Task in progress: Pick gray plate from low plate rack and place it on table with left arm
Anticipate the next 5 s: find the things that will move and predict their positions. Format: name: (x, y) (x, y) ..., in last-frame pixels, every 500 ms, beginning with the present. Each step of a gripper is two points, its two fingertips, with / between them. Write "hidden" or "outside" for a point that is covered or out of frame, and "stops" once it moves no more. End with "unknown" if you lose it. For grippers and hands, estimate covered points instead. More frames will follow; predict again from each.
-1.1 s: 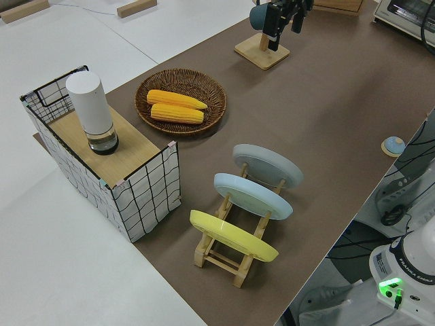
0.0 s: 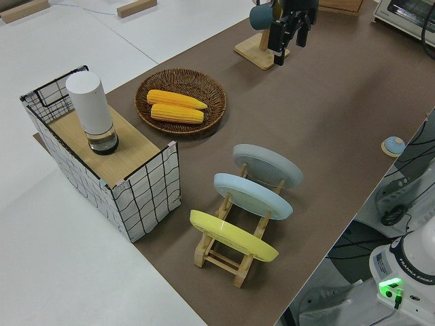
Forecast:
gray plate: (268, 167) (268, 167) (268, 167) (268, 167) (268, 167) (268, 167) (268, 165) (273, 155) (285, 128) (303, 103) (320, 83)
black robot gripper: (279, 65)/(300, 46) (288, 82)/(308, 63) (280, 105)/(299, 86) (268, 130)/(285, 110) (260, 155)/(276, 134) (260, 169)/(273, 150) (263, 165)/(271, 155) (270, 154)/(273, 149) (283, 127)/(286, 122) (298, 104)/(301, 100) (310, 88)/(313, 84)

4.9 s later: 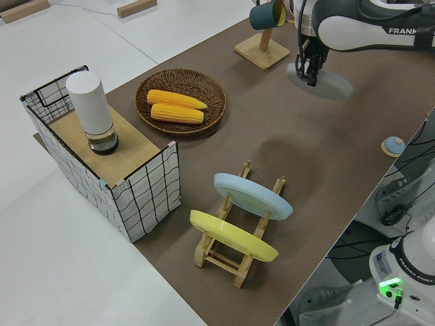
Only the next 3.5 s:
gray plate: (320, 81) (318, 95) (317, 108) (314, 120) (311, 129) stops
black robot gripper: (311, 86)/(314, 81) (305, 101)/(307, 97) (298, 117)/(299, 113) (292, 131)/(293, 126) (287, 136)/(291, 129) (277, 117)/(289, 101) (266, 97)/(287, 73) (273, 61)/(296, 40)

